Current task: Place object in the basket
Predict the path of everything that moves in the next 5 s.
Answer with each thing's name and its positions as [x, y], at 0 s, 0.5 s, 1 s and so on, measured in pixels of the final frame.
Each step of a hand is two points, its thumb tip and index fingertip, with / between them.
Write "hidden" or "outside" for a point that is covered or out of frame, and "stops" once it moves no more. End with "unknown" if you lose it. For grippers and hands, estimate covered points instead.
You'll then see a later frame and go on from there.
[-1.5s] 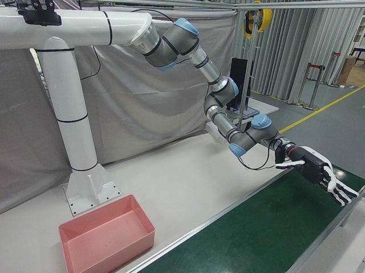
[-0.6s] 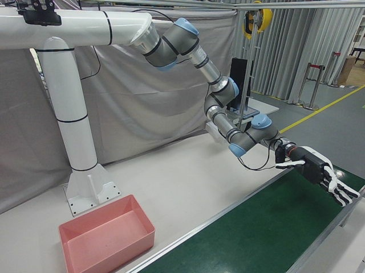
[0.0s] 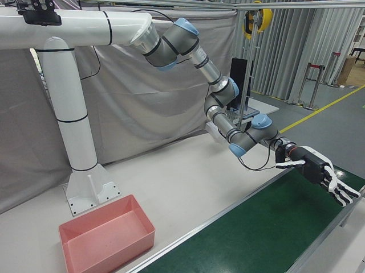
robot hand: [277, 165]/[345, 205] [278, 165]/[347, 207] [280, 165]/[350, 210] [281, 165]/[351, 211] [281, 165]/[350, 213] [281, 165]/[349, 214] [278, 167]/[347, 219] [275, 170]/[344, 223] [273, 173]/[342, 228] stops

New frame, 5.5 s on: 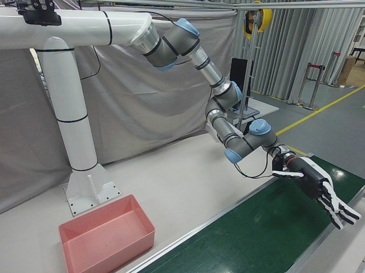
iced tea bottle with yellow cap: hidden hidden hidden hidden [175, 272] [182, 272] [192, 268] [204, 262] [215, 257] [224, 251] [232, 246]
robot hand: [273, 173]/[342, 228] [274, 171]/[343, 228] [275, 170]/[343, 227] [275, 170]/[343, 227] [274, 169]/[343, 226] [273, 171]/[342, 228] [269, 174]/[338, 233] [264, 180]/[332, 241] [258, 185]/[326, 250] [254, 188]/[320, 256] [249, 190]/[315, 261]

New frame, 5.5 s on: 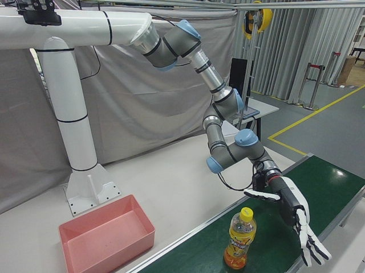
iced tea bottle with yellow cap: [240, 240] [245, 236] [251, 233] [249, 230] [229, 227] [210, 224] [182, 221] [141, 218] [100, 215] [84, 210] [101, 201]
robot hand: [245, 192]/[309, 266] [239, 194]/[302, 268] [233, 196]/[294, 271] [223, 198]/[278, 267] [206, 202]/[241, 248] [189, 205]/[204, 229] [163, 207]/[165, 216] [122, 206]/[121, 215] [80, 206]/[77, 214] [66, 201]/[62, 208] [88, 190]/[85, 194]

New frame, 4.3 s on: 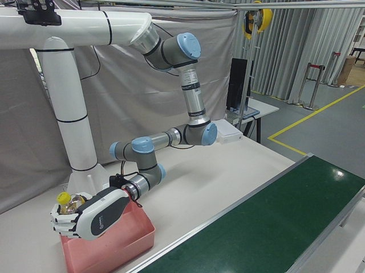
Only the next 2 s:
iced tea bottle with yellow cap: [76, 213] [94, 205] [109, 206] [124, 217] [138, 228]
robot hand: [56, 206]/[52, 214] [78, 195]/[75, 200] [94, 184]/[87, 194] [103, 173]/[90, 194] [113, 162]/[94, 193]

